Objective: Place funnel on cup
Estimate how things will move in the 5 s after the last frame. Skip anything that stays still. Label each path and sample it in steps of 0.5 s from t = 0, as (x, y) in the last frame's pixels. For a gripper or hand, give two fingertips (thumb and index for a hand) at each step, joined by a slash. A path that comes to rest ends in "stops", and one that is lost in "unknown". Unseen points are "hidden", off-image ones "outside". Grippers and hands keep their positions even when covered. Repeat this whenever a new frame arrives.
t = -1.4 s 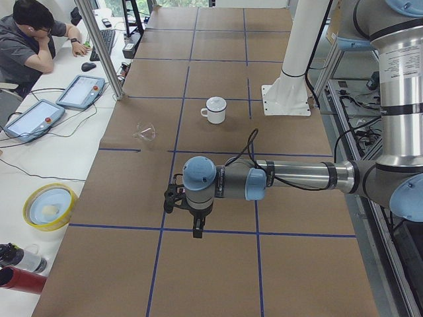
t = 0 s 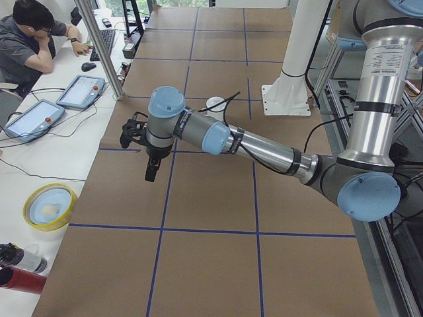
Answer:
white round cup lid: (216, 103) (216, 103) (216, 103) (216, 103) (216, 103) (216, 103) (216, 103) (216, 103) (214, 100) (212, 96) (211, 101)
human hand on the left: (46, 34)/(38, 34) (46, 34)/(38, 34) (46, 34)/(38, 34) (47, 35)/(38, 34) (48, 35)/(39, 35) (48, 35)/(40, 35) (49, 36)/(41, 36) (49, 37)/(42, 36) (54, 37)/(50, 37) (60, 36)/(60, 37) (65, 37)/(70, 39)
human hand with wristwatch on the right: (75, 56)/(85, 55) (72, 55)/(80, 55) (70, 54)/(75, 55) (70, 52)/(74, 55) (73, 52)/(78, 54) (76, 51)/(81, 52) stops
robot's left gripper: (151, 181)/(159, 159) (168, 139)/(172, 119) (194, 110)/(193, 93) (207, 102)/(203, 88) (214, 107)/(210, 96) (217, 106)/(213, 95) (217, 106)/(214, 95) (217, 105)/(215, 97) (217, 104)/(216, 100) (212, 94)/(211, 90) (216, 106)/(216, 101)

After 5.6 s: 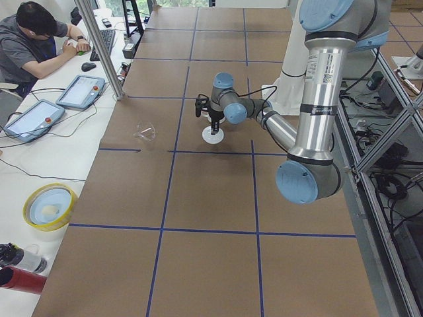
robot's left gripper: (213, 135)/(213, 129) (216, 139)/(216, 134) (217, 140)/(217, 135) (217, 141)/(217, 134) (211, 133)/(210, 120) (192, 114)/(184, 99) (177, 114)/(164, 102) (158, 125)/(145, 114) (148, 129)/(135, 118) (146, 131)/(134, 120) (143, 129)/(135, 122)

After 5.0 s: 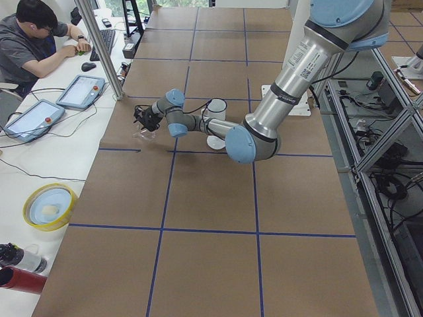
clear funnel: (145, 132) (143, 119) (141, 106) (158, 94) (176, 82) (191, 76) (202, 85) (213, 95) (215, 101) stops
robot's left gripper: (143, 129)/(135, 122) (138, 120)/(138, 120) (134, 97)/(133, 97) (147, 76)/(147, 76) (168, 61)/(168, 60) (189, 73)/(188, 73) (205, 84)/(205, 83) (213, 93)/(213, 92) (214, 96)/(213, 96) (213, 99)/(213, 98) (213, 101)/(213, 100)

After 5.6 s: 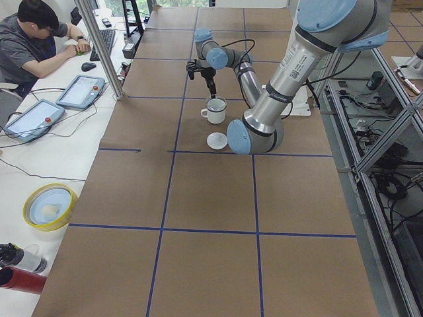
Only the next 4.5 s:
robot's left gripper: (213, 98)/(209, 88) (189, 107)/(191, 94) (170, 165)/(178, 147) (183, 231)/(188, 207) (187, 234)/(190, 209) (186, 233)/(190, 209) (184, 229)/(188, 205) (183, 226)/(188, 202) (182, 224)/(187, 200) (181, 222)/(187, 198)

